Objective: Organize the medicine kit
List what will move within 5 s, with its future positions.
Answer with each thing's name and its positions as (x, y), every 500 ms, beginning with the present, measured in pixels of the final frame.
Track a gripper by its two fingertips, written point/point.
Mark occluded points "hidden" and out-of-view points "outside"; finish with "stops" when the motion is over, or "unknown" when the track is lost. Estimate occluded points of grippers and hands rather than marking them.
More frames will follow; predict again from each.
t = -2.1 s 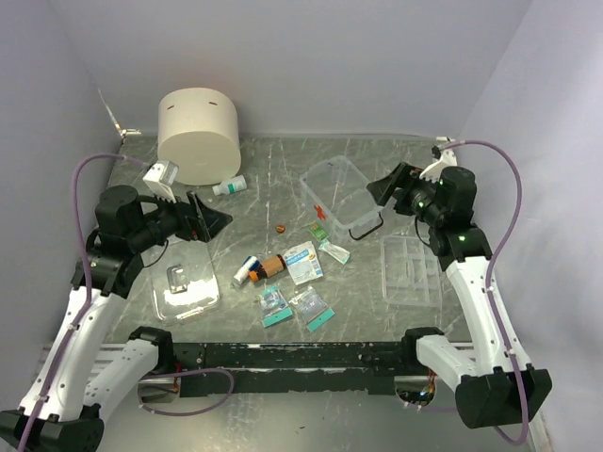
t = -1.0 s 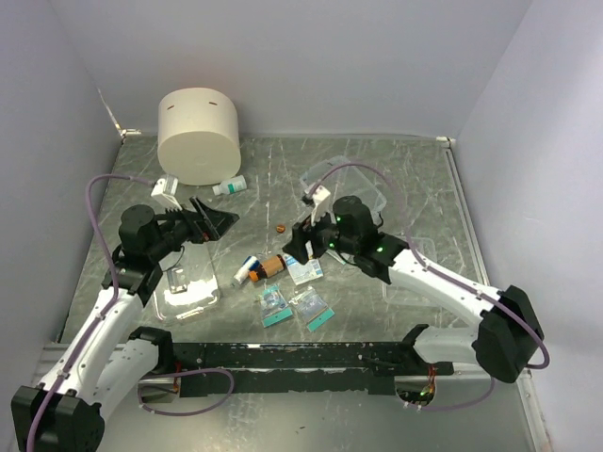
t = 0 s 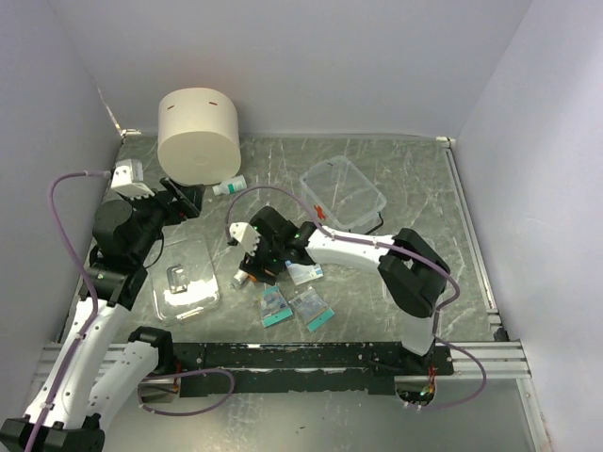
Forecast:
brown bottle with orange cap: (268, 268) hidden hidden (275, 241) (301, 212) hidden hidden hidden hidden hidden hidden
robot's left gripper: (173, 190)/(201, 185) (174, 191)/(202, 186) (174, 192)/(201, 186) (181, 197)/(206, 190) (209, 205)/(230, 201) (230, 212)/(247, 208) (230, 199)/(249, 197) (224, 208)/(246, 205) stops
robot's right gripper: (259, 280)/(265, 260) (266, 282)/(272, 263) (271, 278)/(275, 265) (270, 245)/(281, 235) (298, 221)/(312, 222) (334, 225)/(348, 229) (333, 200)/(346, 205) (336, 183)/(347, 190) (325, 186)/(336, 194) (316, 201)/(327, 209) (309, 200)/(322, 209)

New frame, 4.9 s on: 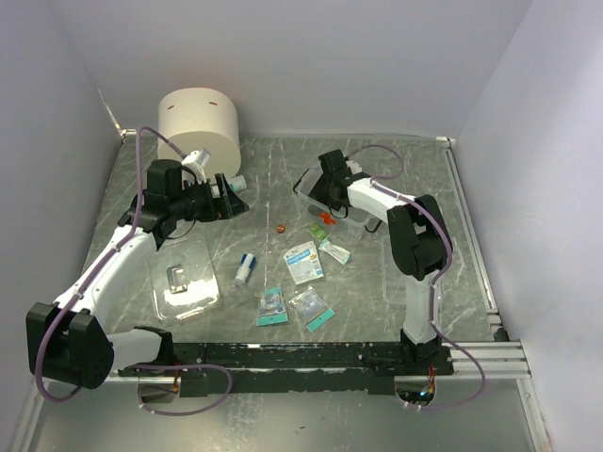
white bottle with green label: (231, 186) (231, 186) (231, 186) (231, 186) (231, 186) (231, 186) (231, 186) (231, 186) (231, 187) (231, 190) (234, 207)
robot's left gripper: (227, 211)/(248, 208) (227, 211)/(248, 208) (227, 211)/(248, 208) (224, 209)/(246, 207) (199, 212)/(219, 201) (206, 216)/(215, 198) (212, 200)/(212, 182) (213, 200)/(213, 180) (218, 195)/(217, 181) (217, 195)/(217, 187) (218, 207)/(220, 199)
robot's right gripper: (311, 201)/(322, 208) (307, 199)/(320, 208) (308, 198)/(319, 205) (310, 181)/(328, 190) (314, 201)/(330, 206) (315, 212)/(329, 215) (316, 212)/(329, 216) (320, 215)/(332, 219) stops

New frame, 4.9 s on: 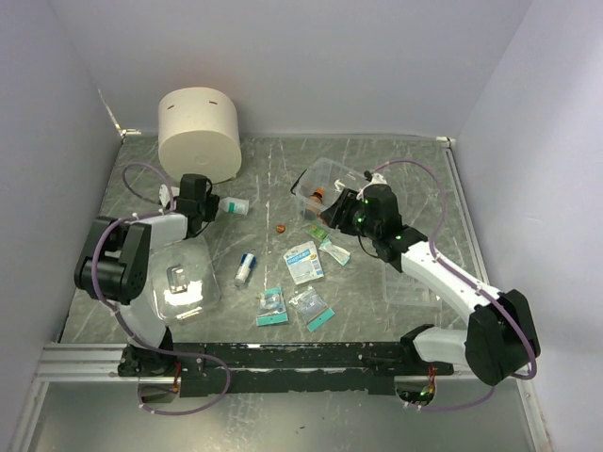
white bottle with green label: (233, 205) (241, 220) (250, 218) (256, 217) (257, 217) (282, 199) hidden hidden hidden hidden (319, 210)
robot's left gripper: (217, 206)/(219, 198) (227, 210)/(232, 205) (243, 195)/(248, 195) (252, 195)/(256, 196) (252, 195)/(257, 197) (220, 179)/(243, 182) stops
robot's right gripper: (321, 215)/(334, 218) (277, 229)/(296, 223) (261, 218)/(278, 210) (252, 215)/(267, 205) (248, 219)/(256, 213) (273, 203)/(284, 201) (333, 190)/(346, 195) (334, 192)/(347, 197) (324, 200)/(336, 205) (317, 203)/(331, 210) (314, 203)/(326, 209)

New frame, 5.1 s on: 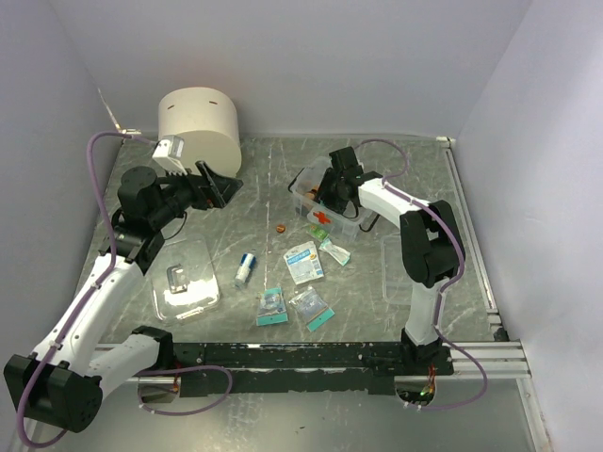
white and blue gauze packet: (303, 263) (303, 263) (303, 263) (303, 263) (303, 263) (303, 263) (300, 259) (295, 246) (301, 202) (310, 178) (303, 176)
robot's left gripper: (218, 181)/(241, 182) (214, 183)/(238, 184) (184, 185)/(210, 184) (178, 182)/(204, 180) (177, 182)/(202, 179) (178, 182)/(202, 178) (180, 182)/(204, 179) (198, 188)/(221, 189) (246, 201)/(258, 204) (273, 190)/(280, 189) (288, 185)/(286, 175)
robot's right gripper: (313, 203)/(324, 208) (313, 182)/(331, 188) (285, 226)/(304, 222) (287, 266)/(299, 261) (287, 268)/(294, 264) (288, 270)/(294, 266) (291, 268)/(292, 267) (281, 244)/(282, 244) (300, 198)/(301, 199) (315, 175)/(315, 175) (312, 172)/(312, 172)

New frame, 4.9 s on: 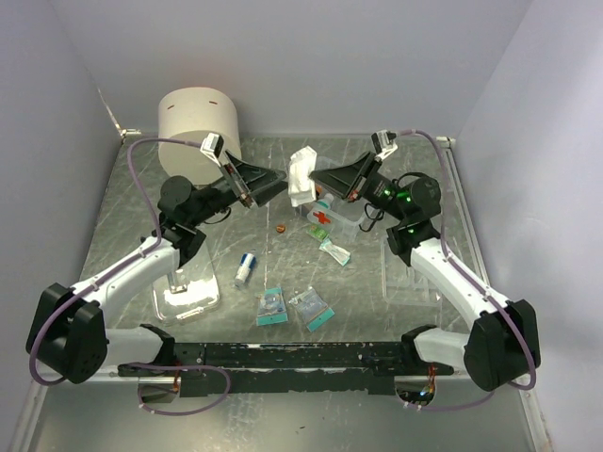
white and blue gauze packet: (302, 176) (304, 172) (302, 171) (318, 168) (332, 184) (345, 201) (347, 205) (347, 209) (347, 212) stops
robot's left gripper: (287, 185)/(286, 175) (297, 185)/(292, 179) (295, 181)/(295, 181) (310, 174)/(310, 174) (344, 192)/(344, 192) (344, 209)/(345, 209) (335, 200)/(345, 202) (317, 178)/(328, 180) (274, 203)/(285, 205) (259, 213)/(268, 215) (256, 214)/(266, 216)
robot's right gripper: (311, 173)/(311, 173) (319, 170)/(318, 170) (324, 173)/(321, 176) (355, 190)/(367, 200) (386, 204)/(400, 215) (382, 210)/(396, 221) (375, 214)/(388, 224) (357, 196)/(367, 201) (345, 198)/(354, 201) (335, 194)/(341, 196) (340, 197)/(350, 199)

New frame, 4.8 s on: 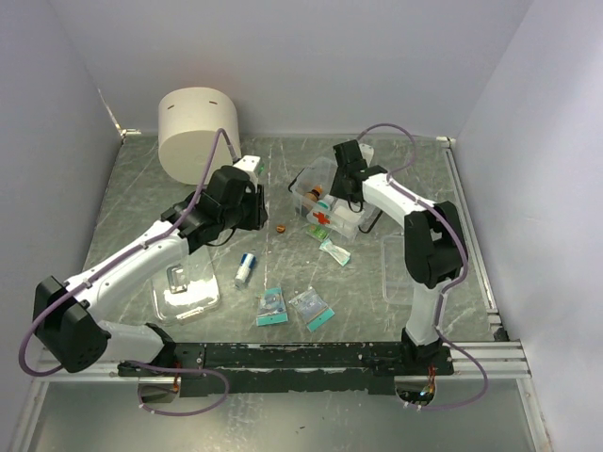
robot's left gripper: (257, 214)/(266, 216) (256, 214)/(266, 216) (256, 214)/(266, 216) (242, 216)/(260, 217) (212, 200)/(230, 198) (214, 202)/(232, 200) (213, 203)/(231, 201) (210, 203)/(228, 201) (207, 202)/(225, 200) stops
robot's right gripper: (337, 194)/(346, 196) (348, 207)/(353, 208) (345, 206)/(351, 208) (326, 193)/(344, 196) (283, 259)/(301, 255) (276, 293)/(291, 289) (272, 297)/(289, 292) (265, 295)/(280, 290) (271, 295)/(287, 290) (273, 298)/(283, 295) (276, 288)/(280, 287)

